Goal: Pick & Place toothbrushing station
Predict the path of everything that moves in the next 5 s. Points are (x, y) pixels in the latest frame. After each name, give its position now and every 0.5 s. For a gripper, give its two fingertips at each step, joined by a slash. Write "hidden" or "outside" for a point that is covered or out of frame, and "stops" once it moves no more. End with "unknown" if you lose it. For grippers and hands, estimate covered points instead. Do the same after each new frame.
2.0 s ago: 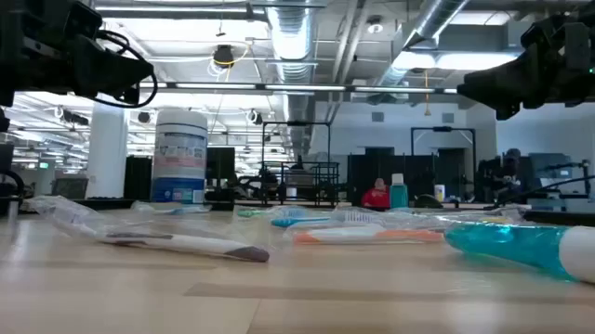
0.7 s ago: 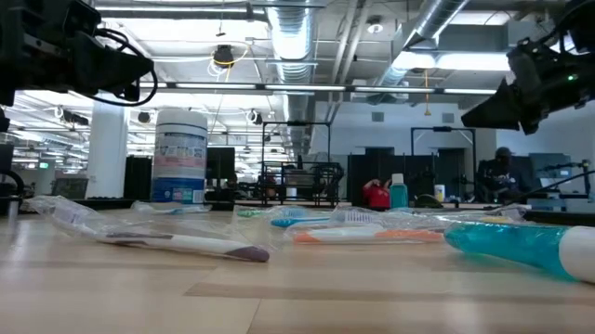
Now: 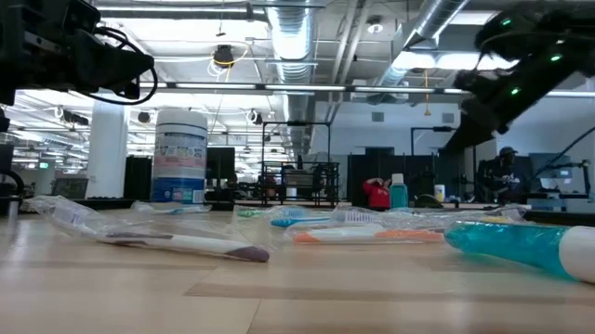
wrapped blue toothbrush: (432, 213) (432, 213) (432, 213) (432, 213) (432, 213) (432, 213) (432, 213) (432, 209) (422, 182) (400, 146) (374, 112)
robot's left gripper: (154, 64)/(154, 64) (154, 64)/(154, 64) (154, 64)/(154, 64) (154, 64)/(154, 64) (154, 64)/(153, 64) (154, 64)/(153, 64) (154, 64)/(153, 64) (154, 64)/(153, 64) (154, 64)/(154, 64) (155, 34)/(155, 34) (179, 31)/(179, 31)
robot's right gripper: (442, 156)/(445, 155) (426, 187)/(427, 185) (419, 204)/(420, 201) (425, 213)/(425, 207) (417, 204)/(417, 198) (423, 218)/(423, 212) (422, 218)/(422, 216) (426, 218)/(426, 218) (399, 174)/(399, 174) (362, 113)/(362, 113) (339, 67)/(339, 67)

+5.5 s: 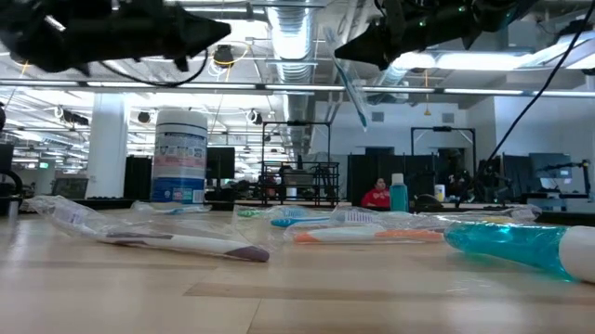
wrapped blue toothbrush: (348, 78) (346, 76) (345, 75) (343, 73) (341, 71) (339, 69) (338, 68) (338, 68) (338, 68) (333, 69) (319, 69)
robot's left gripper: (235, 29)/(235, 29) (289, 34)/(289, 34) (315, 44)/(316, 43) (314, 42)/(317, 38) (315, 37)/(318, 32) (317, 39)/(320, 34) (330, 35)/(333, 30) (331, 40)/(333, 37) (332, 39)/(333, 38) (332, 43)/(332, 42) (311, 43)/(311, 43)

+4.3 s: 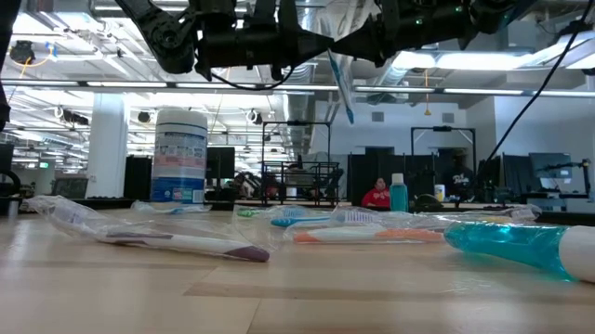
wrapped blue toothbrush: (338, 70) (324, 69) (303, 90) (284, 111) (275, 121) (271, 128) (268, 134) (269, 146) (271, 156) stops
robot's left gripper: (332, 40)/(332, 40) (321, 45)/(322, 45) (297, 62)/(297, 62) (281, 87)/(281, 86) (275, 101)/(275, 101) (275, 104)/(275, 103) (268, 113)/(268, 113) (273, 123)/(273, 123) (274, 132)/(275, 131) stops

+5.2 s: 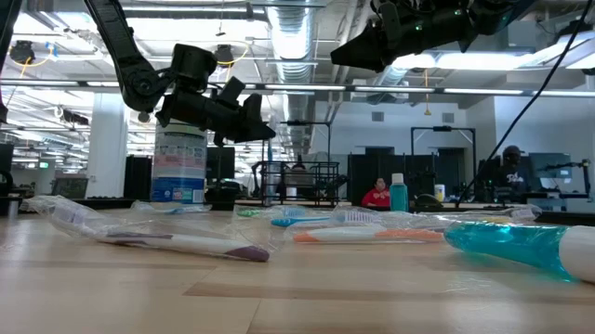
robot's left gripper: (272, 135)/(274, 134) (271, 136)/(273, 135) (269, 136)/(274, 133) (265, 116)/(270, 113) (272, 112)/(276, 109) (276, 110)/(281, 105) stops
robot's right gripper: (331, 56)/(331, 60) (331, 56)/(331, 60) (331, 56)/(331, 60) (336, 72)/(336, 77) (366, 123)/(367, 126) (416, 160)/(417, 162) (452, 173)/(454, 174) (476, 189)/(476, 189) (488, 198)/(488, 197) (499, 206)/(497, 205) (499, 209)/(497, 207)

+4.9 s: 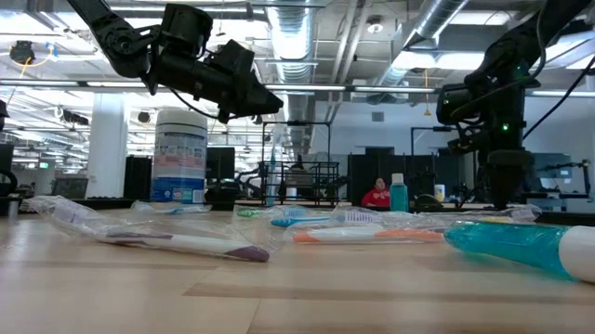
wrapped purple and white toothbrush: (486, 215) (486, 216) (483, 214) (464, 198) (432, 169) (400, 141) (374, 111) (355, 81) (336, 51) (334, 43) (333, 39)
robot's left gripper: (278, 109)/(282, 105) (278, 109)/(282, 105) (278, 110)/(281, 106) (278, 110)/(281, 106) (279, 110)/(282, 105) (291, 82)/(294, 82) (295, 38)/(297, 47) (294, 17)/(293, 32) (315, 6)/(312, 23) (324, 16)/(321, 32) (328, 18)/(325, 33)
robot's right gripper: (499, 209)/(497, 207) (508, 225)/(504, 223) (506, 225)/(505, 224) (494, 213)/(494, 213) (465, 187)/(465, 187) (424, 159)/(424, 159) (378, 111)/(378, 111) (347, 63)/(347, 63) (344, 56)/(344, 56) (346, 51)/(346, 51) (343, 41)/(343, 41)

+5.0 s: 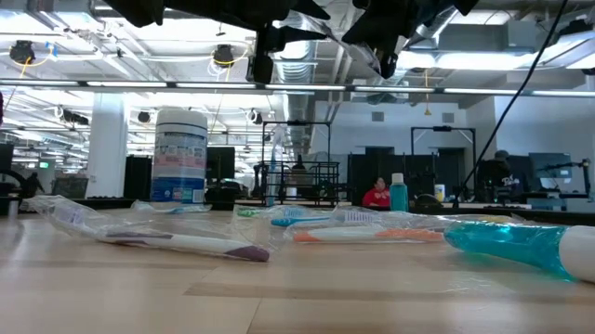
wrapped purple and white toothbrush: (333, 39) (330, 32) (324, 34) (318, 36) (311, 43) (305, 57) (301, 62) (296, 58) (288, 67) (278, 81) (278, 93)
robot's left gripper: (328, 18)/(325, 33) (331, 19)/(328, 34) (327, 28)/(326, 32) (322, 34)/(321, 35) (312, 46)/(312, 47) (300, 61)/(300, 61) (302, 68)/(302, 68) (296, 53)/(296, 53) (293, 72)/(293, 71) (280, 81)/(280, 81) (279, 85)/(279, 85)
robot's right gripper: (343, 41)/(343, 41) (340, 33)/(340, 33) (340, 32)/(340, 32) (339, 31)/(339, 31) (347, 41)/(345, 52) (358, 43)/(355, 61) (358, 49)/(355, 63) (358, 40)/(353, 55) (357, 38)/(352, 53) (354, 43)/(350, 57) (353, 43)/(350, 57)

